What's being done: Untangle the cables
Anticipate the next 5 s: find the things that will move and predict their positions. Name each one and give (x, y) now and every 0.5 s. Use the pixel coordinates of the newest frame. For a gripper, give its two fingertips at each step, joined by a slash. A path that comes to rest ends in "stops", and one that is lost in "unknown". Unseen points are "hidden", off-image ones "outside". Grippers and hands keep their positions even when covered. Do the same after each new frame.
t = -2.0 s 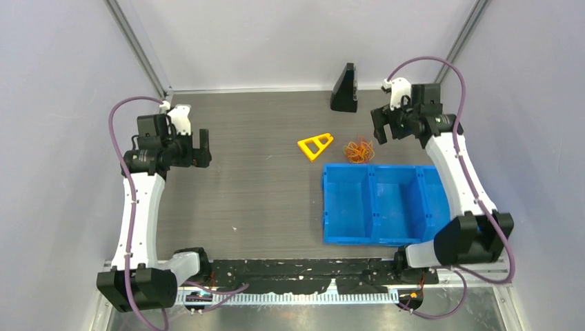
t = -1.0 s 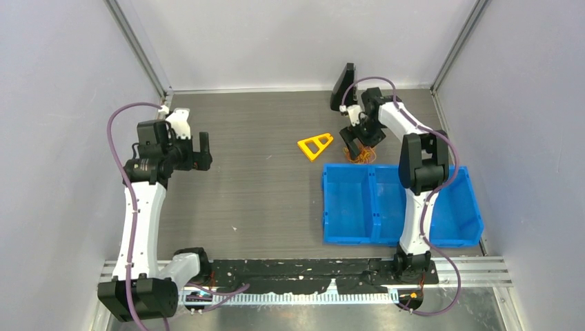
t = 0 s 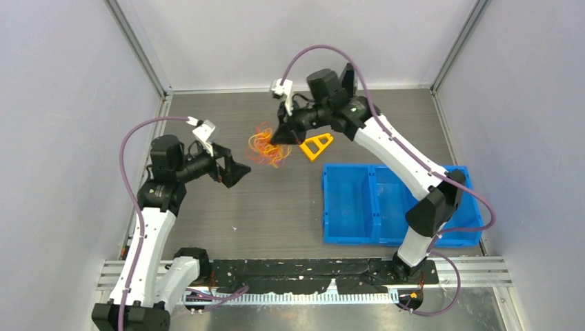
yellow cable: (267, 147) (253, 167) (234, 166) (230, 163) (248, 178) (253, 180) (254, 180) (255, 178) (263, 165) (269, 149) (250, 171)
orange cable: (268, 148) (252, 168) (224, 172) (213, 177) (240, 184) (243, 184) (243, 184) (244, 182) (254, 166) (264, 151) (248, 175)
thin pink cable: (268, 149) (252, 170) (234, 167) (232, 163) (248, 180) (249, 185) (249, 186) (248, 183) (247, 172) (248, 161) (254, 179)
thin red cable: (268, 149) (252, 169) (228, 172) (218, 175) (242, 184) (244, 185) (244, 186) (243, 183) (239, 171) (241, 161) (248, 177)
robot's left gripper: (231, 151)/(250, 167) (249, 169)/(250, 170) (221, 179)/(223, 180) (204, 184)/(206, 185) (205, 186)/(216, 194) (213, 183)/(230, 189) (229, 186)/(233, 186) (232, 185)/(232, 185) (193, 182)/(194, 182) (178, 187)/(178, 187) (215, 163)/(234, 173)
robot's right gripper: (272, 141)/(273, 140) (251, 160)/(252, 158) (273, 137)/(273, 136) (289, 113)/(290, 112) (277, 136)/(278, 136) (273, 152)/(287, 140) (268, 169)/(280, 158) (246, 186)/(254, 176) (272, 152)/(272, 151) (277, 139)/(278, 139) (253, 163)/(253, 163)

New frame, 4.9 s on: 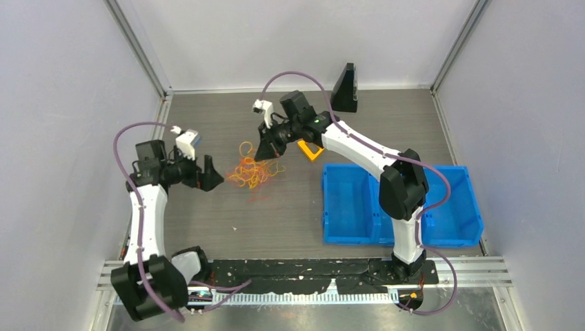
yellow cable: (250, 170) (246, 173) (242, 177) (238, 181) (235, 185) (233, 185) (231, 181) (237, 178) stops
orange cable: (250, 173) (242, 186) (237, 191) (232, 195) (229, 198) (228, 198) (227, 197) (225, 195) (222, 195) stops
thin pink cable: (255, 178) (251, 183) (250, 185) (249, 187) (248, 188) (245, 188) (244, 181) (273, 135) (296, 96) (290, 88) (250, 170)
thin red cable: (250, 176) (244, 186) (239, 188) (235, 190) (232, 192) (230, 192) (229, 190) (228, 187) stops
robot's left gripper: (203, 170)/(224, 178) (232, 166)/(245, 169) (225, 164)/(226, 164) (229, 178)/(229, 178) (224, 184)/(224, 183) (223, 183)/(224, 182) (220, 181)/(221, 180) (216, 183)/(216, 183) (211, 188)/(212, 187) (205, 176)/(217, 172) (217, 146)/(234, 162)
robot's right gripper: (256, 159)/(256, 159) (247, 163)/(247, 163) (252, 145)/(252, 145) (261, 133)/(272, 128) (269, 184)/(277, 168) (254, 205)/(259, 189) (269, 169)/(269, 169) (297, 85)/(298, 84) (327, 47)/(328, 47) (293, 72)/(293, 71) (248, 156)/(248, 155)

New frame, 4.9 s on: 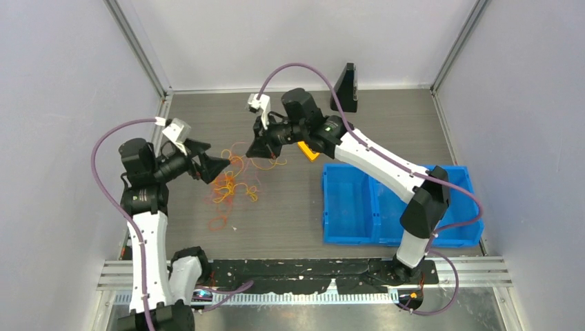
thin pink cable: (250, 169) (250, 175) (252, 182) (252, 186) (255, 182) (261, 174) (301, 132) (356, 86) (382, 141) (412, 172) (438, 188)
robot's left gripper: (212, 145)/(230, 160) (230, 154)/(241, 164) (222, 156)/(222, 156) (209, 159)/(210, 159) (207, 161)/(207, 161) (200, 163)/(201, 163) (188, 178)/(189, 178) (185, 179)/(185, 179) (202, 164)/(203, 164) (217, 160)/(217, 160) (220, 159)/(221, 159)
robot's right gripper: (248, 154)/(248, 153) (247, 158)/(247, 158) (252, 168)/(257, 150) (262, 184)/(268, 168) (248, 173)/(256, 161) (254, 171)/(254, 171) (304, 66)/(305, 66) (356, 21)/(357, 20) (391, 61)/(392, 61) (449, 99)/(450, 99) (504, 125)/(504, 125)

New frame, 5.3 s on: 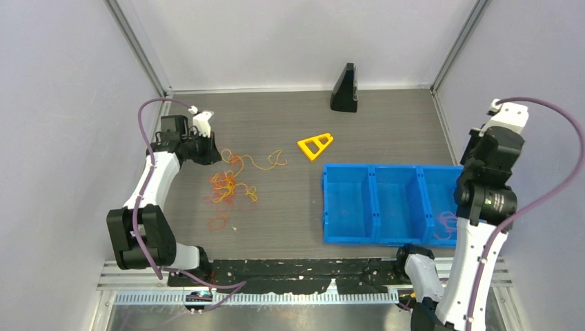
thin red cable: (226, 187) (226, 187) (226, 187) (226, 182) (226, 166) (224, 135) (223, 134) (232, 135) (291, 123) (350, 111) (405, 163)
robot's left gripper: (221, 157)/(221, 157) (220, 154)/(221, 154) (223, 152)/(224, 153) (224, 151)/(225, 152) (224, 130)/(224, 130) (215, 99)/(215, 99) (209, 95)/(210, 95) (203, 96)/(204, 96) (221, 143)/(221, 143) (239, 148)/(254, 150) (239, 132)/(257, 135)
robot's right gripper: (484, 148)/(485, 148) (464, 186)/(464, 186) (435, 196)/(467, 192) (368, 141)/(389, 127) (265, 148)/(275, 131) (227, 166)/(235, 149) (222, 158)/(233, 139) (226, 129)/(226, 129) (254, 102)/(255, 101) (337, 82)/(338, 81) (444, 134)/(445, 134)

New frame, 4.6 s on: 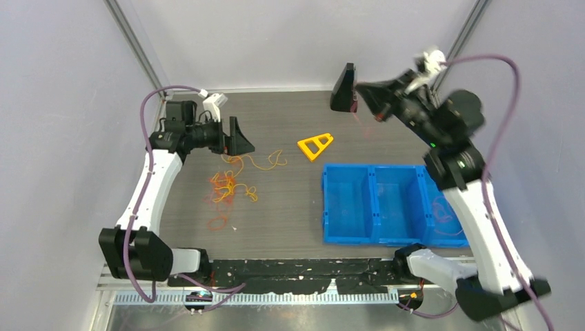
thin red cable: (362, 116) (417, 176) (438, 205) (438, 209) (441, 209) stops
robot's left gripper: (238, 144)/(254, 147) (240, 130)/(257, 134) (248, 129)/(265, 134) (247, 127)/(264, 133) (245, 125)/(263, 131) (242, 123)/(261, 128) (212, 149)/(233, 152) (207, 172)/(224, 169) (207, 176)/(223, 170) (209, 178)/(225, 170) (213, 185)/(230, 177)
robot's right gripper: (355, 85)/(355, 85) (449, 140)/(450, 140) (462, 170)/(462, 170) (465, 179)/(465, 179) (464, 177)/(464, 177) (445, 180)/(466, 172) (386, 155)/(408, 139) (282, 147)/(292, 133) (250, 159)/(258, 150) (246, 159)/(254, 152) (246, 162)/(247, 161)

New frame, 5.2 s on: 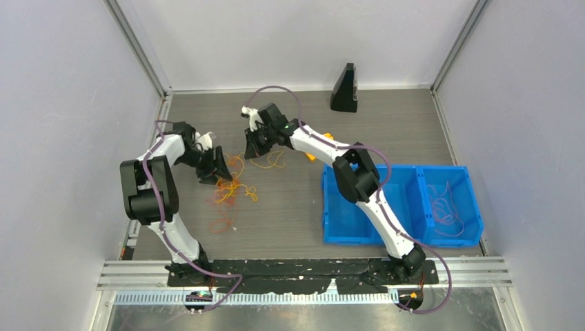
robot's left gripper: (221, 183)/(231, 178) (217, 184)/(218, 184) (208, 186)/(210, 185) (201, 188)/(211, 184) (207, 152)/(218, 151) (229, 165)/(239, 164) (226, 162)/(235, 161) (233, 172)/(241, 170) (245, 184)/(251, 182) (250, 175)/(259, 173) (262, 175)/(263, 175)
robot's right gripper: (246, 157)/(246, 157) (282, 64)/(282, 64) (318, 39)/(318, 39) (343, 6)/outside (270, 154)/(282, 143) (273, 145)/(284, 135) (275, 143)/(286, 134) (275, 141)/(287, 131) (277, 139)/(289, 129) (279, 146)/(289, 136) (280, 147)/(291, 136)

